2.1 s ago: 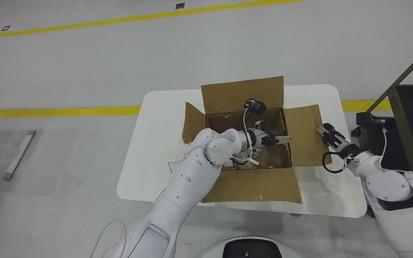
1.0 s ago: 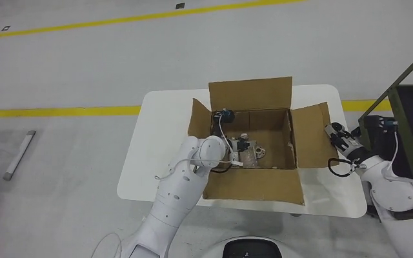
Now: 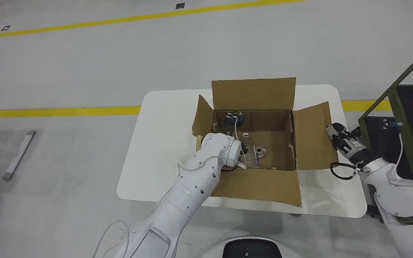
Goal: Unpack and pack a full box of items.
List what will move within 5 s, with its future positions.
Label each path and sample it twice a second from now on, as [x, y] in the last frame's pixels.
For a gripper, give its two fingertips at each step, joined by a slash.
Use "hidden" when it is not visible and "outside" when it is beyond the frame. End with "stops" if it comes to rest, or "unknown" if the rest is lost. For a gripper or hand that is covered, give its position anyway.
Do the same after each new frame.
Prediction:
robot's left gripper: [218, 141]/[251, 152] [222, 143]/[246, 152] [223, 147]/[245, 154] [224, 149]/[243, 155] [220, 151]/[242, 158] [219, 152]/[242, 159] [220, 153]/[237, 158] [229, 145]/[237, 147] [234, 145]/[234, 145] [221, 145]/[242, 151] [219, 146]/[242, 154]

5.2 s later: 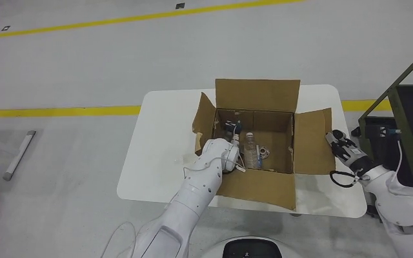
small white spray bottle: [235, 150] [236, 150] [238, 146] [239, 126] [234, 114] [211, 120] [187, 127] [170, 135] [180, 147] [189, 158] [192, 169]
robot's left gripper: [220, 148]/[245, 156] [225, 151]/[238, 156] [232, 146]/[240, 148] [235, 131]/[243, 133] [229, 121]/[239, 123] [210, 111]/[220, 112] [167, 110]/[177, 108] [170, 147]/[179, 146] [184, 161]/[193, 160] [184, 167]/[192, 166] [189, 185]/[197, 185]
robot's right gripper: [325, 133]/[325, 133] [324, 133]/[325, 133] [325, 133]/[325, 133] [325, 129]/[331, 129] [326, 126]/[326, 126] [329, 116]/[329, 116] [335, 104]/[363, 98] [319, 111]/[348, 99] [285, 128]/[313, 111] stops

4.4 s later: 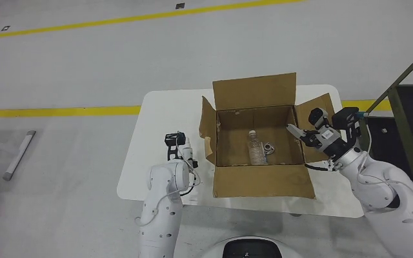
small white spray bottle: [188, 156] [192, 167] [195, 178] [196, 185] stops
robot's left gripper: [185, 163]/[193, 162] [186, 185]/[195, 185] [188, 187]/[205, 187] [179, 178]/[212, 176] [174, 174]/[208, 169] stops
robot's right gripper: [285, 128]/[313, 111] [285, 128]/[313, 111] [285, 128]/[313, 111] [279, 127]/[309, 107] [256, 134]/[288, 111] [258, 133]/[290, 113] [254, 127]/[288, 113] [254, 132]/[287, 115] [246, 143]/[278, 125] [242, 147]/[272, 130] [236, 155]/[265, 140]

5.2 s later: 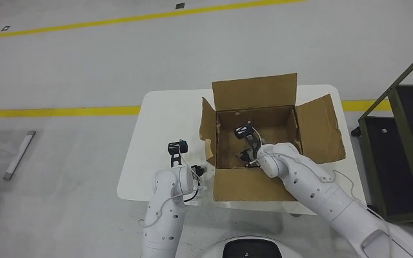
clear plastic bottle: [256, 152] [252, 151] [249, 143] [283, 132] [387, 163] [348, 188] [331, 187] stops
robot's right gripper: [234, 157]/[263, 143] [233, 159]/[260, 145] [235, 147]/[246, 142] [268, 112]/[283, 109] [375, 151]/[396, 155] [338, 177]/[354, 181] [316, 176]/[344, 179] [344, 147]/[392, 158] [305, 114]/[325, 110] [265, 134]/[265, 134] [257, 148]/[271, 138]

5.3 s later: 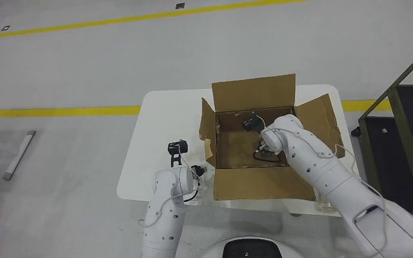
round metal flange: [267, 150] [267, 150] [267, 150] [273, 141] [287, 117] [333, 115] [368, 157] [357, 183] [347, 188] stops
robot's right gripper: [257, 151]/[275, 139] [260, 151]/[273, 142] [260, 153]/[271, 145] [261, 147]/[264, 145] [260, 115]/[264, 113] [337, 109]/[343, 108] [368, 158]/[374, 159] [357, 180]/[363, 182] [346, 184]/[352, 185] [348, 165]/[360, 167] [387, 124]/[387, 124]

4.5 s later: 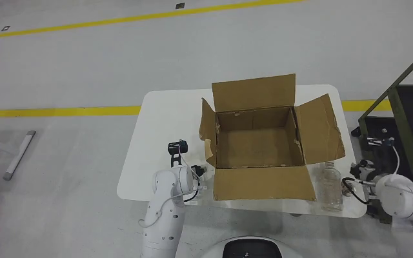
small white spray bottle: [196, 185] [196, 185] [196, 185] [196, 185] [196, 185] [196, 185] [191, 178] [174, 148] [211, 115] [234, 110] [250, 114]
robot's left gripper: [174, 174]/[208, 169] [174, 174]/[208, 169] [173, 177]/[206, 173] [176, 187]/[210, 186] [178, 188]/[210, 187] [186, 190]/[209, 190] [190, 185]/[200, 184] [165, 152]/[175, 147] [203, 115]/[216, 113] [219, 122]/[232, 122] [253, 125]/[266, 127]
robot's right gripper: [348, 165]/[360, 167] [387, 124]/[387, 124] [356, 109]/[356, 109] [339, 109]/[340, 109] [336, 114]/[336, 114] [334, 114]/[334, 114] [333, 117]/[333, 117] [319, 116]/[320, 116] [319, 118]/[319, 118] [320, 127]/[321, 127] [321, 133]/[321, 133]

